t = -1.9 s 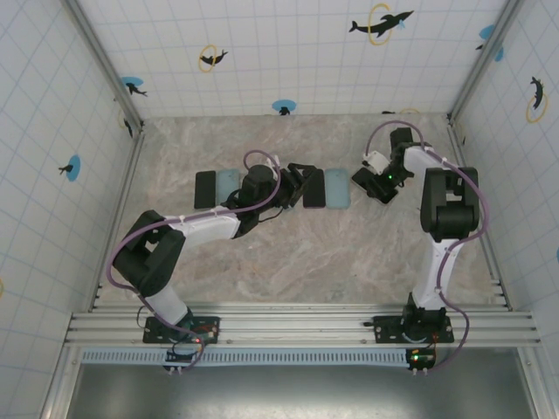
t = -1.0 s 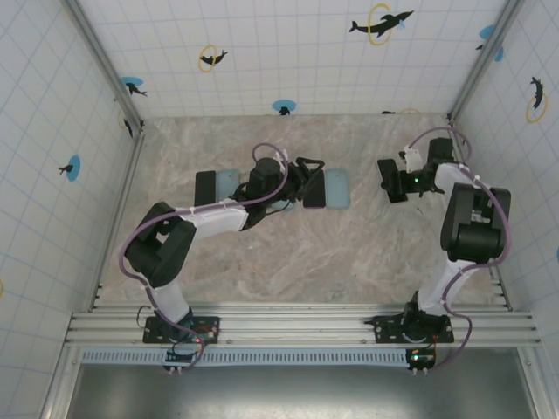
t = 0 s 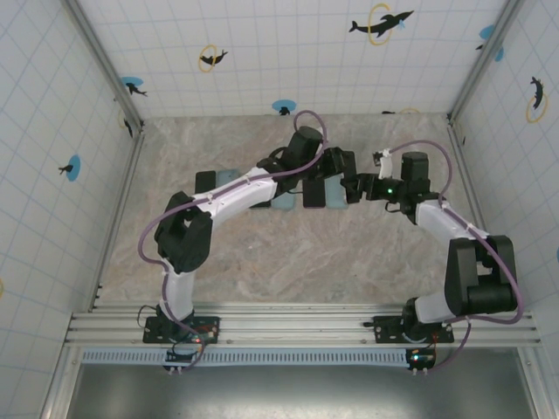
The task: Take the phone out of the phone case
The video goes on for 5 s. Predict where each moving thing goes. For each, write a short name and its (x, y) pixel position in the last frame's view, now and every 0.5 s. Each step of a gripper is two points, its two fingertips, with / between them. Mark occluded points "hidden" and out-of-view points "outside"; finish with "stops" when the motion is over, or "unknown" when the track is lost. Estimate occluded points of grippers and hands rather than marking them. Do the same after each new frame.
black smartphone: (350, 177) (348, 179) (343, 176) (339, 163) (342, 150) (344, 146) (343, 144) (345, 143) (347, 143) (331, 153) (315, 163)
clear phone case with white ring: (350, 177) (348, 179) (343, 176) (339, 163) (342, 150) (344, 146) (343, 144) (345, 143) (347, 143) (331, 153) (315, 163)
left gripper: (350, 157)/(348, 161) (346, 158)/(344, 163) (339, 156)/(338, 161) (334, 148)/(332, 153) (337, 136)/(335, 141) (337, 132)/(335, 137) (336, 130)/(333, 135) (337, 130)/(335, 135) (342, 129)/(339, 134) (329, 139)/(328, 143) (317, 148)/(316, 152)
right gripper: (341, 182)/(344, 186) (338, 184)/(342, 188) (341, 182)/(346, 187) (345, 182)/(348, 188) (342, 180)/(343, 184) (345, 171)/(345, 175) (343, 170)/(343, 175) (344, 172)/(344, 177) (346, 178)/(346, 183) (338, 181)/(336, 193) (330, 185)/(326, 203)

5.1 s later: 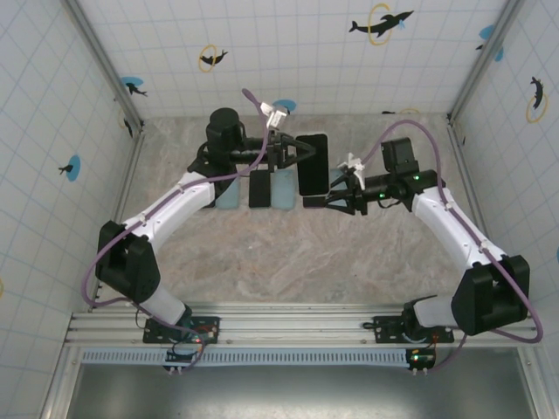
black smartphone: (313, 164) (311, 167) (308, 170) (307, 166) (311, 175) (310, 176) (307, 174) stops
clear phone case with white ring: (313, 164) (311, 167) (308, 169) (307, 166) (311, 174) (310, 176) (307, 173) stops
left gripper: (315, 149)/(314, 153) (313, 152)/(312, 156) (311, 155)/(310, 159) (309, 151)/(309, 155) (314, 159)/(313, 163) (313, 161)/(312, 165) (310, 159)/(309, 162) stops
right gripper: (329, 185)/(325, 204) (327, 189)/(321, 204) (325, 193)/(318, 203) (323, 191)/(318, 198) (329, 172)/(327, 183) (328, 183)/(326, 201) (326, 191)/(319, 206) (325, 193)/(316, 208) stops

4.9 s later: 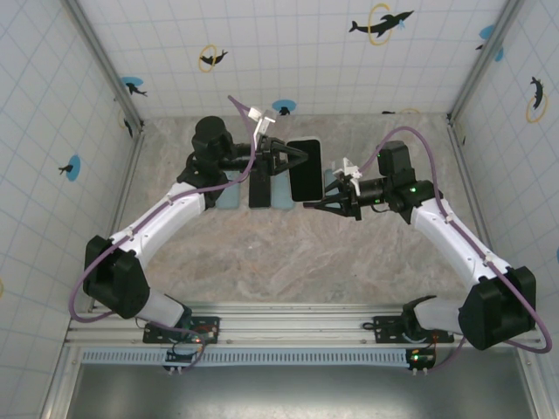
black smartphone: (306, 170) (306, 172) (306, 173) (306, 173) (306, 172) (306, 169) (306, 165) (308, 163) (309, 160) (309, 156) (309, 152)
clear phone case with white ring: (306, 169) (306, 172) (306, 172) (306, 172) (306, 171) (306, 168) (306, 164) (308, 163) (309, 160) (309, 156) (309, 152)
left gripper: (308, 155)/(307, 159) (308, 157)/(307, 161) (308, 158)/(307, 162) (308, 158)/(307, 161) (308, 156)/(307, 161) (309, 154)/(308, 158) (309, 150)/(308, 154) (311, 148)/(310, 152) (310, 144)/(310, 148) (310, 139)/(309, 144) (309, 135)/(308, 139)
right gripper: (325, 189)/(314, 206) (324, 191)/(313, 208) (324, 191)/(312, 207) (324, 191)/(311, 207) (324, 193)/(311, 206) (323, 192)/(313, 202) (324, 187)/(316, 195) (327, 178)/(323, 188) (328, 174)/(325, 189) (329, 173)/(324, 192) (330, 171)/(324, 194)

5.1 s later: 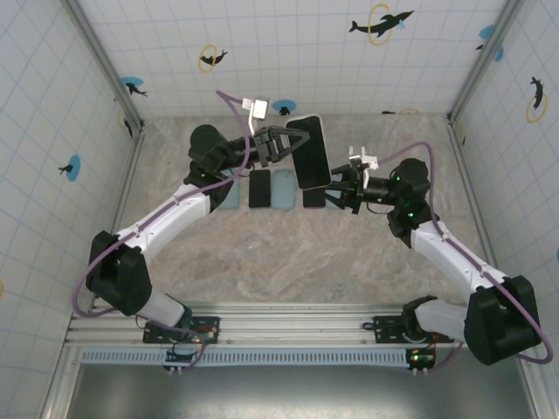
black smartphone: (309, 152) (305, 142) (302, 134) (302, 128) (300, 124) (303, 125) (308, 133) (309, 138) stops
clear phone case with white ring: (309, 152) (305, 142) (302, 134) (302, 128) (300, 124) (303, 125) (308, 133) (309, 138) stops
left gripper: (309, 134)/(308, 139) (301, 124)/(301, 129) (296, 115)/(296, 120) (294, 111)/(293, 116) (292, 108)/(291, 113) (294, 109)/(293, 114) (301, 116)/(300, 122) (302, 121)/(301, 127) stops
right gripper: (330, 171)/(324, 195) (327, 167)/(323, 184) (321, 163)/(316, 171) (321, 158)/(317, 163) (321, 153)/(318, 157) (327, 150)/(325, 154) (340, 151)/(338, 155) (342, 149)/(340, 153) (337, 150)/(336, 154) (343, 147)/(342, 152) (339, 150)/(339, 155)

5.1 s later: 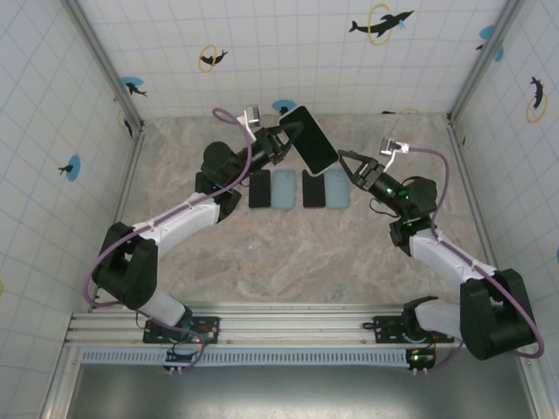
black smartphone: (309, 141) (311, 140) (314, 139) (325, 137) (335, 134) (332, 136) (334, 137) (335, 138) (335, 137) (339, 142) (345, 153)
clear phone case with white ring: (309, 141) (311, 141) (314, 141) (325, 139) (335, 136) (332, 139) (334, 140) (335, 140) (336, 141) (353, 145) (391, 154)
left gripper: (302, 123)/(301, 128) (304, 123)/(303, 128) (306, 124)/(302, 139) (314, 133)/(309, 152) (327, 150)/(324, 167) (332, 152)/(329, 169) (329, 149)/(326, 167) (327, 146)/(324, 164) (328, 146)/(326, 157) (333, 151)/(331, 157) (338, 161)/(336, 167)
right gripper: (338, 150)/(339, 156) (336, 158)/(330, 167) (338, 158)/(331, 166) (345, 157)/(338, 163) (350, 155)/(343, 159) (347, 158)/(340, 162) (347, 159)/(340, 163) (348, 160)/(341, 164) (347, 160)/(340, 163) (362, 162)/(356, 165) (396, 169)/(391, 171)

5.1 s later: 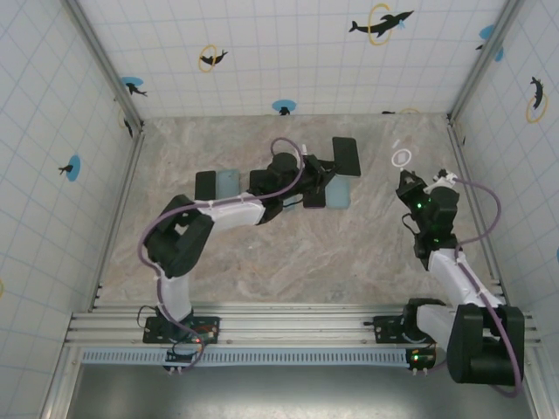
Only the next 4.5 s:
black smartphone: (347, 156) (365, 176) (368, 184) (368, 186) stops
clear phone case with white ring: (401, 157) (407, 174) (403, 179) (400, 184) (396, 186) (393, 186) stops
left gripper: (340, 163)/(337, 169) (358, 182)/(355, 187) (361, 187)/(358, 192) (361, 189)/(358, 193) (362, 186)/(359, 191) (364, 179)/(361, 184) (362, 164)/(358, 170) (329, 165)/(324, 176) (263, 197)/(258, 213) (220, 220)/(221, 241)
right gripper: (405, 170)/(401, 172) (411, 184)/(407, 187) (408, 189)/(403, 191) (405, 193)/(401, 196) (401, 195)/(397, 198) (397, 193)/(394, 197) (395, 188)/(392, 192) (394, 186)/(391, 191) (374, 199)/(371, 214) (383, 215)/(379, 234)

